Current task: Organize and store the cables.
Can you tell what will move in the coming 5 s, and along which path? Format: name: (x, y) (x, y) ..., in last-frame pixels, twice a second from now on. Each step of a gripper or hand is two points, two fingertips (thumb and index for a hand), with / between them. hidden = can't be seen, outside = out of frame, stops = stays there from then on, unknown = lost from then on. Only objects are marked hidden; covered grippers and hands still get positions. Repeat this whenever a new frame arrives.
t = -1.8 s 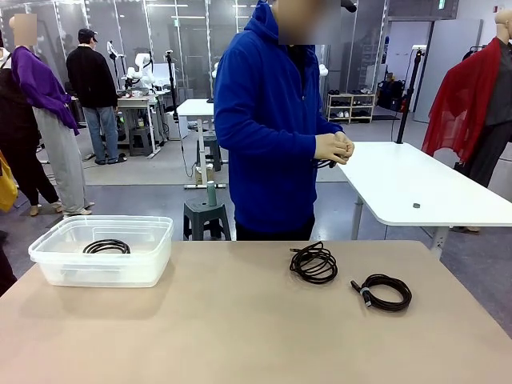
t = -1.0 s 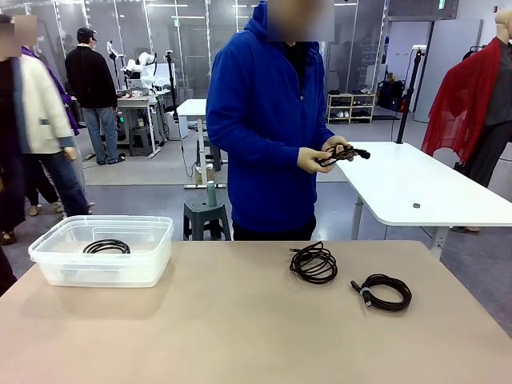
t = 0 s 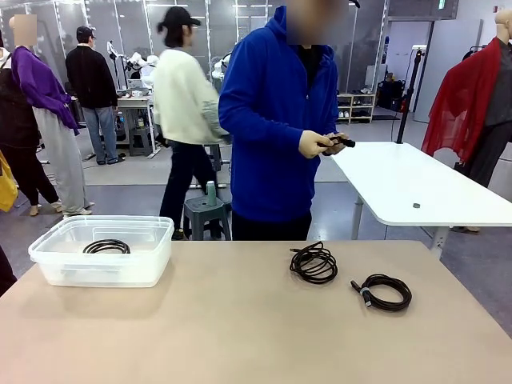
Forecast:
coiled black power cord: (333, 143) (334, 156) (326, 170) (309, 184) (297, 266) (303, 315) (305, 322) stops
hand on the left: (332, 143)/(326, 149) (334, 154)/(330, 162) (328, 167)/(324, 174) (304, 187)/(304, 193) (288, 271)/(285, 278) (292, 323)/(286, 337) (291, 261)/(291, 271) (282, 232)/(281, 238) (246, 242)/(239, 250) (274, 234)/(271, 242) (314, 237)/(310, 252)
hand on the right: (330, 137)/(329, 150) (336, 149)/(335, 159) (331, 165)/(329, 173) (330, 167)/(320, 189) (336, 196)/(339, 207) (318, 201)/(322, 207) (320, 211)/(323, 217) (327, 221)/(330, 227) (330, 226)/(333, 232) (340, 222)/(340, 230) (346, 216)/(346, 222)
robot's right gripper: outside outside outside outside outside outside outside outside outside outside/(502, 250) (459, 245)/(430, 259)

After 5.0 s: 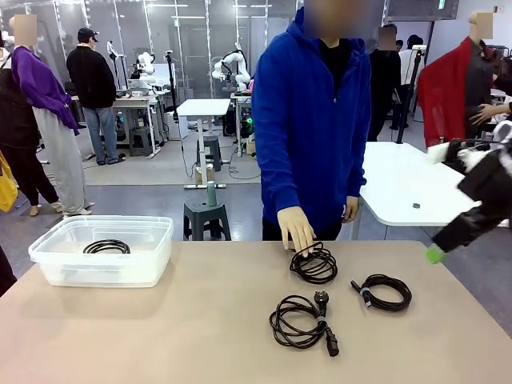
coiled black power cord: (305, 322) (305, 322) (305, 322) (305, 322) (305, 322) (305, 322) (305, 322) (304, 315) (303, 303) (303, 293) (304, 297)
loosely coiled thin black cable: (314, 263) (294, 250) (262, 220) (238, 193) (237, 172) (249, 163) (271, 162) (280, 160) stops
hand on the left: (314, 237)/(310, 252) (298, 238)/(298, 250) (270, 213)/(262, 219) (237, 186)/(233, 191) (233, 155)/(236, 164) (246, 152)/(247, 164) (257, 153)/(265, 167) (265, 153)/(274, 166) (271, 153)/(278, 163) (278, 154)/(281, 162) (282, 158)/(282, 166)
hand on the right: (346, 216)/(346, 222) (342, 214)/(340, 219) (315, 220)/(315, 226) (267, 183)/(259, 211) (250, 167)/(238, 187) (253, 154)/(256, 171) (276, 155)/(276, 167) (285, 156)/(283, 166) (284, 154)/(284, 164) stops
robot's right gripper: (459, 245)/(430, 259) (403, 255)/(368, 264) (376, 280)/(338, 287) (365, 301)/(326, 306) (355, 313)/(316, 318) (345, 322)/(309, 324) (328, 328)/(319, 329) (329, 328)/(322, 327) (330, 309)/(323, 309) (326, 295)/(319, 295) (327, 298)/(320, 298)

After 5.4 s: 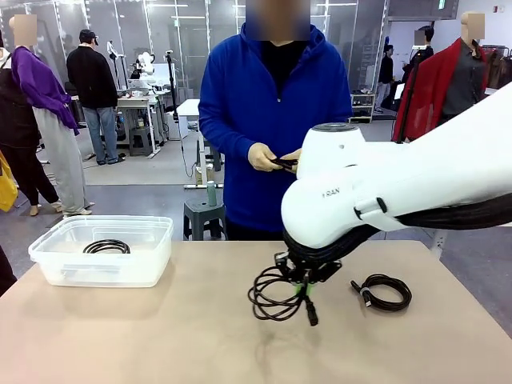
coiled black power cord: (283, 294) (223, 304) (189, 319) (182, 325) stops
loosely coiled thin black cable: (283, 164) (275, 161) (273, 161) (273, 163) stops
hand on the left: (276, 158)/(281, 166) (265, 159)/(267, 166) (263, 162)/(262, 168) (264, 161)/(263, 168) (262, 165)/(265, 170) (262, 168)/(267, 172) (268, 164)/(269, 170) (266, 166)/(265, 173) (264, 165)/(264, 172) (269, 163)/(268, 169) (272, 164)/(269, 170)
hand on the right: (282, 158)/(288, 169) (282, 154)/(284, 165) (285, 156)/(279, 165) (286, 160)/(279, 167) (286, 161)/(280, 168) (287, 160)/(282, 169) (289, 159)/(285, 170) (287, 158)/(279, 172) (285, 157)/(279, 170) stops
robot's right gripper: (305, 296)/(298, 296) (248, 308)/(241, 307) (206, 322)/(199, 321) (203, 331)/(189, 329) (210, 327)/(174, 322) (220, 308)/(179, 305) (260, 271)/(219, 276) (306, 251)/(269, 256) (319, 253)/(284, 263) (319, 251)/(284, 261) (348, 242)/(316, 253)

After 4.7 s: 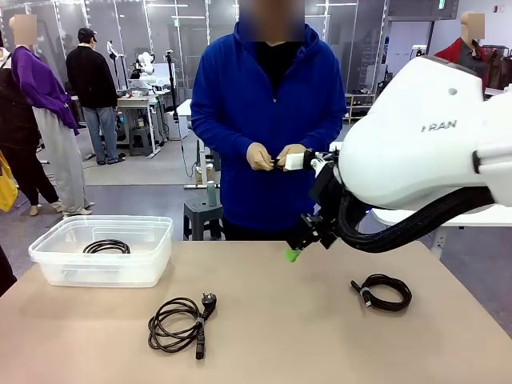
loosely coiled thin black cable: (276, 164) (275, 165) (277, 167) (279, 161) (281, 149) (283, 136) (304, 129) (352, 132) (373, 131) (377, 142) (359, 160)
small gray cable strap: hidden hidden (416, 206) (416, 206) (416, 206) (416, 206) (416, 206) (416, 206) (416, 206) (387, 201) (350, 174)
hand on the left: (271, 162)/(270, 168) (272, 166)/(268, 172) (274, 163)/(273, 175) (275, 159)/(276, 166) (277, 143)/(278, 149) (278, 124)/(280, 130) (302, 132)/(306, 138) (360, 181)/(366, 185) (405, 203)/(412, 204) (386, 197)/(389, 201) (348, 170)/(350, 176)
hand on the right: (278, 159)/(280, 166) (278, 159)/(277, 166) (280, 164)/(277, 172) (286, 161)/(281, 166) (286, 146)/(282, 148) (284, 129)/(283, 128) (303, 120)/(306, 117) (352, 125)/(362, 121) (372, 126)/(386, 123) (377, 136)/(390, 133) (359, 154)/(369, 158)
robot's left gripper: outside outside (71, 255)/(59, 238) (145, 257)/(122, 243) (184, 274)/(159, 263) (191, 285)/(166, 274) (191, 285)/(166, 274) (196, 292)/(169, 282) (209, 298)/(177, 289) (210, 297)/(174, 289) (206, 289)/(167, 282)
robot's right gripper: (326, 248)/(291, 258) (366, 237)/(337, 248) (424, 211)/(404, 225) (469, 207)/(454, 221) (487, 215)/(475, 231) (478, 230)/(467, 248) (478, 230)/(467, 247) (492, 233)/(487, 249) outside outside outside

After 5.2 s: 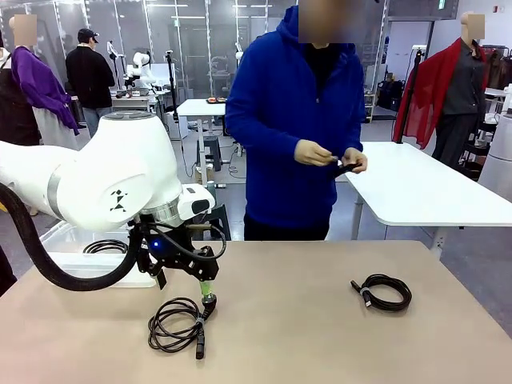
loosely coiled thin black cable: (346, 168) (300, 169) (263, 171) (246, 171) (256, 172) (272, 176) (279, 178) (279, 179) (276, 180) stops
small gray cable strap: (334, 158) (293, 162) (258, 164) (241, 165) (250, 168) (267, 172) (275, 175) (275, 175) (270, 176) stops
hand on the left: (330, 154)/(334, 160) (293, 157)/(295, 165) (256, 157)/(260, 164) (240, 159)/(243, 165) (249, 162)/(253, 168) (266, 165)/(270, 172) (276, 168)/(279, 174) (276, 168)/(278, 174) (270, 169)/(273, 175) (268, 170)/(272, 177) (274, 173)/(274, 179)
hand on the right: (346, 162)/(354, 170) (302, 165)/(304, 173) (265, 169)/(265, 177) (248, 169)/(247, 176) (257, 170)/(254, 177) (275, 173)/(270, 180) (283, 176)/(280, 182) (282, 177)/(280, 183) (280, 178)/(277, 185) stops
robot's left gripper: (205, 289)/(166, 283) (208, 299)/(169, 294) (214, 304)/(175, 301) (217, 310)/(177, 308) (219, 310)/(180, 308) (218, 310)/(179, 309) (219, 314)/(180, 315) (218, 317)/(180, 319) (204, 322)/(196, 323) (201, 323)/(200, 323) (201, 323)/(195, 323)

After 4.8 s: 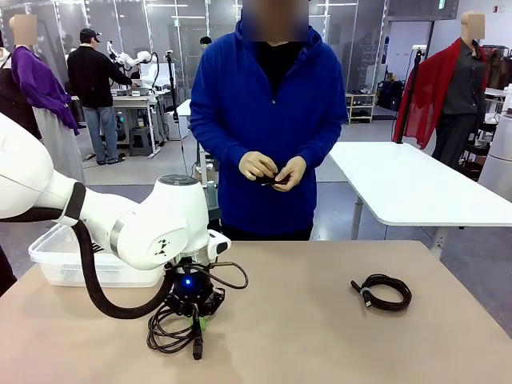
coiled black power cord: (179, 326) (175, 317) (158, 291) (158, 291) (157, 289) (110, 247) (96, 234) (83, 221) (76, 219) (78, 220) (82, 225)
loosely coiled thin black cable: (274, 180) (274, 180) (274, 179) (274, 176) (274, 170) (274, 160) stops
hand on the left: (272, 170)/(274, 176) (277, 177)/(275, 184) (275, 178)/(275, 186) (274, 174)/(273, 181) (271, 167)/(271, 173) (271, 158)/(270, 163) (272, 153)/(271, 159) (273, 148)/(272, 155) (274, 149)/(272, 155) (276, 152)/(273, 157) (275, 153)/(272, 159)
hand on the right: (277, 178)/(274, 186) (278, 178)/(275, 186) (277, 178)/(276, 186) (276, 175)/(275, 182) (274, 167)/(272, 175) (273, 156)/(271, 163) (274, 153)/(272, 160) stops
robot's left gripper: (202, 324)/(195, 324) (200, 315)/(194, 315) (185, 289)/(179, 288) (185, 288)/(179, 287) (183, 285)/(177, 284) (136, 245)/(131, 243) (99, 217)/(94, 215) (102, 216)/(96, 214) (100, 219)/(95, 217) (101, 220)/(96, 219) (103, 225)/(98, 224)

